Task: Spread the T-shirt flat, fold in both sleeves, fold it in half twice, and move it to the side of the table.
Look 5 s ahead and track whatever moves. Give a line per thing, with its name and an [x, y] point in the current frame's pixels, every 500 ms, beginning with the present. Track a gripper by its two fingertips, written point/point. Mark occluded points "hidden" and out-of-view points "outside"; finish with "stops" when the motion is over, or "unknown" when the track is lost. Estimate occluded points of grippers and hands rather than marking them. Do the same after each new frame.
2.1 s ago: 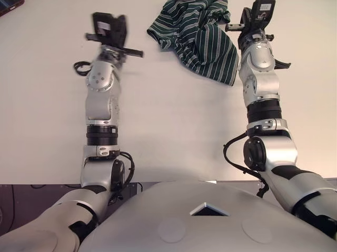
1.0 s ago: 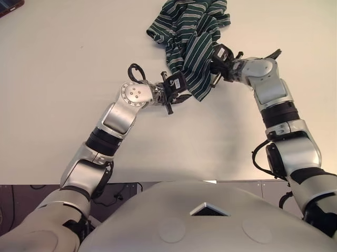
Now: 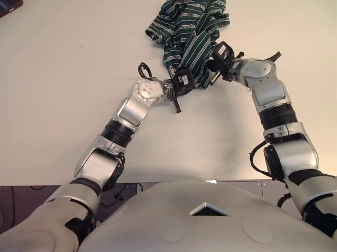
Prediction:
green striped T-shirt: [190, 38] [178, 37] [172, 39] [171, 40] [172, 38] [169, 30] [168, 18] [168, 7] [160, 14] [171, 44] [172, 57]
left gripper: [192, 77]/[193, 80] [153, 22]/[156, 23] [129, 3]/[132, 5] [122, 7]/[124, 12] [129, 3]/[132, 9] [121, 0]/[124, 3] outside outside outside [111, 37]/[111, 43] [117, 51]/[118, 56]
right gripper: [208, 62]/[207, 66] [200, 54]/[195, 67] [164, 79]/[158, 92] [144, 84]/[138, 94] [142, 78]/[140, 84] [169, 44]/[167, 49] outside outside outside [242, 26]/[243, 32] [236, 35]/[236, 40]

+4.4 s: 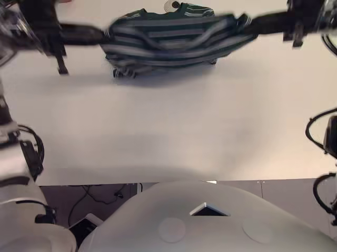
green striped T-shirt: [171, 41] [172, 54] [173, 68] [173, 81] [174, 80] [175, 79] [182, 77] stops
left gripper: [110, 34]/[110, 40] [115, 48]/[116, 53] [121, 62]/[123, 66] [127, 76]/[130, 79] [125, 74]/[127, 78] [123, 73]/[124, 76] [115, 64]/[117, 67] [127, 62]/[128, 66] [119, 41]/[121, 45] [127, 47]/[128, 51] [130, 62]/[131, 65]
right gripper: [244, 24]/[244, 30] [237, 33]/[237, 39] [230, 43]/[230, 47] [224, 52]/[223, 56] [213, 52]/[212, 56] [201, 52]/[201, 56] [211, 50]/[210, 54] [215, 49]/[214, 53] stops

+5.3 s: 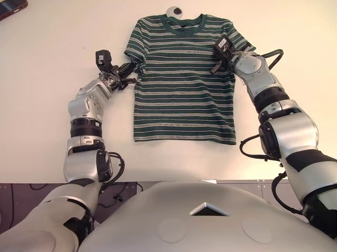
left gripper: [135, 62]/[136, 65] [128, 64]/[130, 67] [124, 65]/[126, 68] [131, 62]/[133, 65] [130, 54]/[133, 58] [130, 55]/[132, 58] [128, 57]/[130, 61] [124, 62]/[127, 65] [142, 63]/[145, 66] [159, 63]/[164, 66] [146, 53]/[151, 55]
right gripper: [214, 50]/[213, 54] [214, 50]/[213, 54] [214, 50]/[213, 54] [214, 50]/[213, 54] [214, 50]/[213, 54] [212, 50]/[211, 54] [211, 50]/[210, 54] [211, 50]/[210, 54] [211, 50]/[210, 54] [211, 50]/[210, 54] [234, 48]/[232, 58]

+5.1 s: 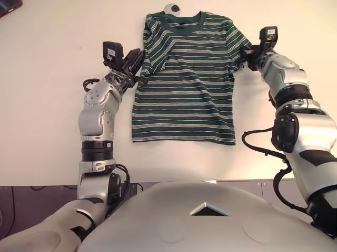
green striped T-shirt: [188, 77] [188, 77] [188, 77] [187, 78] [185, 80] [185, 81] [185, 83] [186, 87] [188, 91] [190, 89] [191, 77]
left gripper: [140, 49]/[145, 51] [137, 49]/[143, 51] [139, 52]/[144, 54] [139, 54]/[144, 55] [138, 56]/[144, 59] [133, 78]/[139, 88] [132, 110]/[134, 123] [136, 105]/[138, 114] [141, 99]/[141, 106] [143, 73]/[145, 77] [135, 51]/[141, 54]
right gripper: [242, 47]/[240, 59] [259, 39]/[257, 45] [253, 48]/[252, 53] [245, 47]/[244, 51] [201, 36]/[199, 43] [216, 47]/[213, 59] [237, 109]/[238, 120] [236, 100]/[237, 109] [236, 91]/[237, 98] [230, 66]/[230, 72] [230, 51]/[229, 57]

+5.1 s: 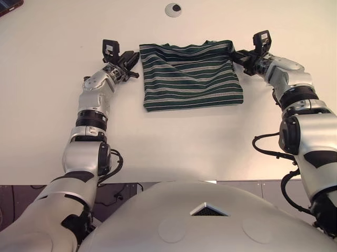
green striped T-shirt: [191, 76] [193, 74] [164, 74] [156, 92] [157, 93] [157, 93] [172, 104] [173, 90] [170, 77] [171, 75] [272, 78]
left gripper: [133, 51]/[140, 53] [159, 47]/[163, 51] [138, 57]/[139, 61] [116, 53]/[118, 57] [126, 112]/[128, 124] [138, 124]/[137, 138] [146, 137]/[146, 145] [141, 96]/[142, 100] [124, 60]/[126, 64] [105, 52]/[108, 55] [97, 58]/[100, 60]
right gripper: [232, 52]/[231, 58] [242, 30]/[243, 43] [203, 69]/[203, 75] [193, 95]/[193, 101] [210, 101]/[212, 113] [192, 105]/[200, 114] [211, 118]/[214, 123] [203, 87]/[204, 92] [182, 63]/[183, 69] [165, 64]/[165, 70] [270, 61]/[271, 66]

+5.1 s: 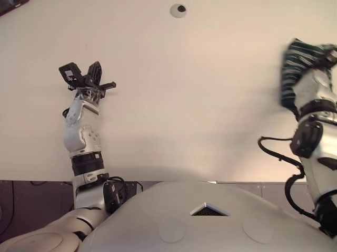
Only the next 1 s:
green striped T-shirt: [310, 79] [316, 82] [321, 82]
left gripper: [97, 61]/[100, 64] [104, 47]/[108, 46] [96, 52]/[100, 50]
right gripper: [312, 60]/[314, 64] [237, 9]/[243, 11] [227, 16]/[232, 17]

